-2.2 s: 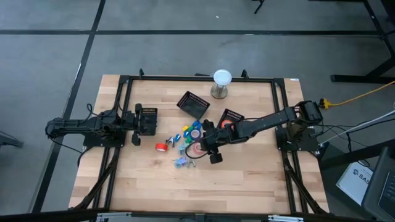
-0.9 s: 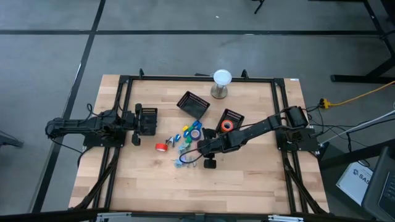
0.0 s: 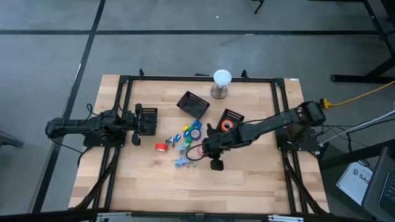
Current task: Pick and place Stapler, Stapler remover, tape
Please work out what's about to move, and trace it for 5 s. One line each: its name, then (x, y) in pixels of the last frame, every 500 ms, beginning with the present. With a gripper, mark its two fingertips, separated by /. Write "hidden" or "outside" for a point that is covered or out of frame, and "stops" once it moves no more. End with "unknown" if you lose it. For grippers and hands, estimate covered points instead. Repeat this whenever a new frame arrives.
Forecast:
pink tape roll: (203, 150) (214, 140) (225, 128) (227, 124) (227, 124) (227, 124) hidden hidden hidden hidden hidden
orange tape roll: (227, 125) hidden (227, 125) (227, 127) (226, 128) (226, 128) (226, 130) (226, 134) (226, 135) hidden hidden
black plastic basket: (230, 123) (230, 123) (230, 123) (230, 123) (230, 123) (230, 123) (229, 126) (229, 131) stops
robot's right gripper: (203, 155)/(203, 153) (214, 145)/(214, 143) (226, 133)/(226, 131) (227, 127)/(228, 126) (226, 128)/(227, 127) (226, 128)/(226, 126) (225, 128)/(227, 124) (223, 138)/(224, 134) (214, 140)/(215, 136) (208, 141)/(208, 136) (193, 150)/(194, 146)

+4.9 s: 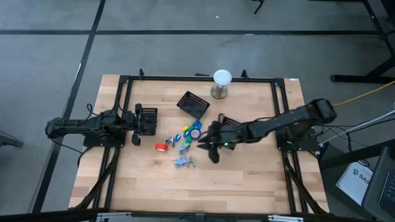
robot's right gripper: (197, 147)/(198, 143) (189, 150)/(189, 146) (194, 145)/(194, 140) (196, 145)/(196, 140) (197, 139)/(197, 134) (197, 141)/(197, 136) (196, 141)/(197, 134) (192, 142)/(191, 134) (194, 142)/(193, 135) (195, 141)/(194, 133) (196, 140)/(196, 136)

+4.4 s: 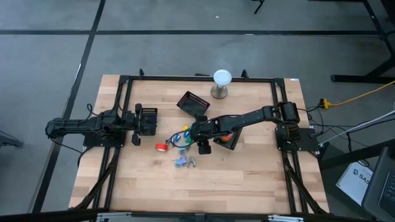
robot's right gripper: (195, 141)/(195, 134) (196, 141)/(196, 135) (196, 142)/(196, 141) (197, 141)/(197, 139) (214, 139)/(214, 137) (223, 135)/(223, 133) (230, 136)/(231, 135) (225, 134)/(226, 132) stops

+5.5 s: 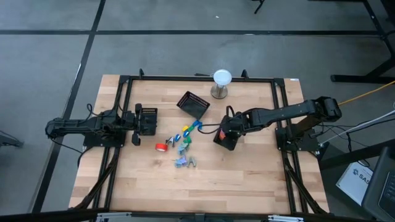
robot's right gripper: (226, 135)/(227, 133) (224, 136)/(226, 133) (222, 135)/(223, 133) (224, 135)/(225, 132) (224, 135)/(226, 133) (224, 137)/(226, 133) (222, 135)/(225, 129) (215, 130)/(217, 124) (205, 127)/(205, 121) (192, 120)/(192, 112) (189, 116)/(190, 107)

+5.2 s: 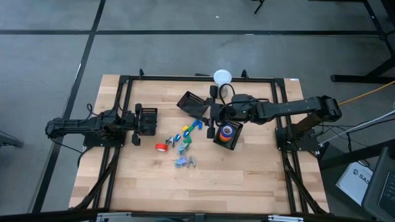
robot's left gripper: (157, 122)/(157, 126) (157, 122)/(157, 126) (157, 122)/(157, 126) (157, 122)/(157, 126) (157, 122)/(157, 125) (158, 126)/(157, 129) (159, 136)/(158, 141) (162, 140)/(160, 147) (162, 140)/(161, 148) (161, 143)/(160, 151) (162, 146)/(161, 149)
robot's right gripper: (188, 114)/(189, 106) (189, 116)/(190, 107) (195, 134)/(195, 127) (199, 141)/(200, 134) (195, 143)/(196, 136) stops

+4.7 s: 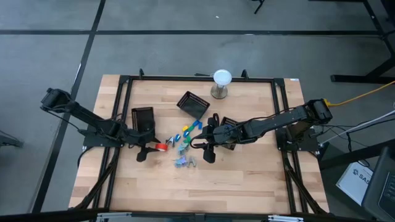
red tape roll: (161, 147) (166, 150) (170, 153) (179, 153) (184, 153) (187, 153) (195, 148) (209, 140) (222, 133) (225, 131) (225, 131)
robot's left gripper: (161, 143)/(160, 151) (164, 146)/(163, 150) (169, 146)/(167, 151) (181, 149)/(179, 153) (184, 148)/(182, 153) (186, 141)/(183, 149) (171, 124)/(170, 133) (165, 116)/(166, 124) stops
robot's right gripper: (194, 145)/(195, 138) (194, 145)/(195, 138) (189, 155)/(188, 147) (187, 156)/(185, 149) (189, 161)/(187, 155) (190, 159)/(189, 158) (198, 155)/(197, 153) (211, 144)/(211, 143) (225, 135)/(225, 134) (229, 134)/(229, 133) (228, 133)/(229, 132)

